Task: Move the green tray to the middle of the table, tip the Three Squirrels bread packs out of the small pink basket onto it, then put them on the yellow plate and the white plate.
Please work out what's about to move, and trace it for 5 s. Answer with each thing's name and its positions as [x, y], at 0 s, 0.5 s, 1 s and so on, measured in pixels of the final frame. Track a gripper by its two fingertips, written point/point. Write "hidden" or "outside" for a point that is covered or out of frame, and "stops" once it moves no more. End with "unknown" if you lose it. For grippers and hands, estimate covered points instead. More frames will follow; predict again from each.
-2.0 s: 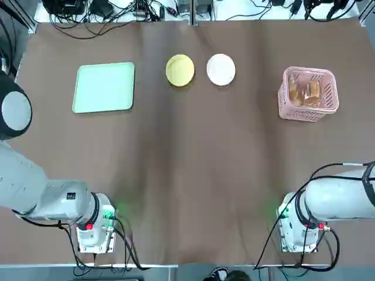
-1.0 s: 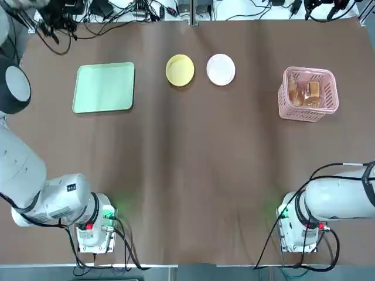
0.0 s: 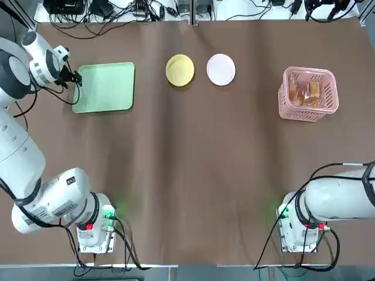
green tray: [104, 87] [104, 87] [104, 85] [104, 89] [107, 111] [126, 119] [156, 120] [182, 123] [195, 123] [200, 121] [200, 121]
left gripper: [67, 88]/[81, 85] [72, 89]/[80, 87] [76, 88]/[79, 87] [76, 91]/[79, 90] [79, 107]/[81, 106] [98, 110]/[101, 109] [128, 112]/[130, 111] [151, 116]/[153, 115] [163, 118]/[166, 117] [168, 115]/[171, 114] [156, 92]/[169, 91]
right gripper: [306, 20]/[329, 20] [306, 20]/[329, 20] [307, 22]/[329, 22] [307, 22]/[329, 22] [307, 22]/[329, 22] [307, 22]/[329, 22] [307, 22]/[329, 22] [307, 22]/[329, 22] [307, 22]/[329, 22] [304, 30]/[325, 31] [294, 48]/[313, 49]

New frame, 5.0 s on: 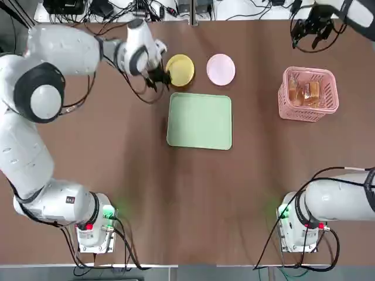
left gripper: [156, 92]/[169, 91] [118, 39]/[135, 36] outside outside outside outside outside outside outside outside outside
right gripper: [294, 48]/[313, 49] [286, 68]/[304, 68] [284, 73]/[301, 73] [279, 81]/[296, 81] [276, 85]/[291, 85] [273, 86]/[289, 86] [276, 87]/[292, 88] [283, 87]/[298, 87] [284, 86]/[299, 87] [284, 84]/[300, 85] [285, 79]/[301, 80]

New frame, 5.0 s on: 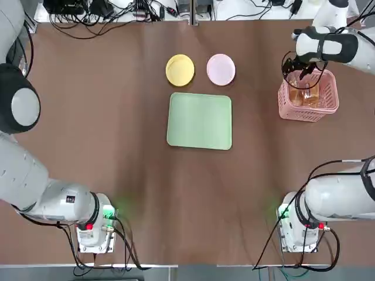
right gripper: [285, 79]/[301, 80] [278, 80]/[294, 80] [275, 83]/[290, 84] [275, 87]/[290, 88] [277, 89]/[292, 90] [276, 91]/[291, 92] [276, 92]/[290, 93] [277, 90]/[290, 91] [278, 88]/[290, 90] [279, 91]/[290, 92] [279, 94]/[290, 95]

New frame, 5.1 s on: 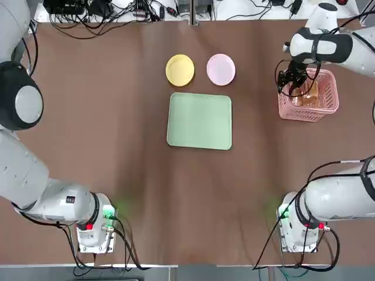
small pink basket: [308, 94] [308, 94] [308, 94] [306, 90] [290, 80] [270, 68] [250, 64] [231, 70] [211, 77] [197, 82] [195, 84]
wrapped bread pack: [313, 91] [313, 91] [313, 91] [311, 87] [295, 77] [276, 66] [256, 62] [237, 69] [218, 76] [206, 82] [204, 86]
wrapped bread pack: [310, 100] [310, 100] [310, 100] [309, 96] [293, 86] [273, 75] [254, 71] [235, 78] [215, 85] [203, 91] [202, 95]
wrapped bread pack: [296, 94] [296, 95] [297, 95] [298, 91] [283, 80] [264, 68] [253, 60] hidden hidden hidden hidden
right gripper: [279, 94]/[290, 95] [279, 98]/[290, 99] [283, 97]/[288, 98] [285, 93]/[288, 94] [269, 80]/[272, 81] [250, 65]/[253, 66] [232, 58]/[235, 59] [216, 63]/[218, 64] [199, 68]/[202, 70] [189, 72]/[191, 73] [187, 73]/[189, 74]

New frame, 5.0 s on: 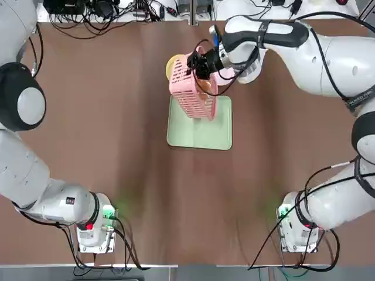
small pink basket: [195, 84] [192, 89] [187, 92] [184, 94] [182, 95] [185, 97] [185, 101] [184, 102] [182, 101] [180, 99] [182, 96]
wrapped bread pack: [204, 86] [219, 106] [222, 112] stops
wrapped bread pack: [202, 95] [203, 98] [199, 104] hidden hidden hidden hidden hidden hidden [196, 115] [197, 115]
right gripper: [187, 73]/[189, 74] [188, 79]/[190, 80] [185, 83]/[188, 85] [185, 86]/[187, 87] [187, 87]/[188, 88] [189, 90]/[190, 92] [190, 95]/[191, 97] [189, 95]/[191, 97] [189, 96]/[190, 98] [189, 95]/[190, 96] [191, 91]/[192, 93]

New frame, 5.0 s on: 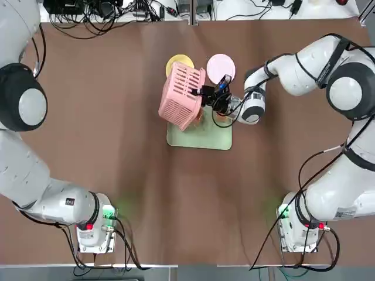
small pink basket: [182, 96] [188, 95] [191, 98] [190, 96] [188, 94] [184, 91] [182, 86] [179, 83] [177, 83] [175, 86] [174, 87]
right gripper: [191, 91]/[192, 93] [199, 92]/[200, 94] [203, 95]/[204, 97] [202, 93]/[203, 95] [199, 91]/[200, 93] [197, 88]/[198, 90] [195, 84]/[196, 86] [193, 81]/[194, 83] [190, 81]/[191, 83] [188, 84]/[189, 85] [186, 85]/[187, 87]

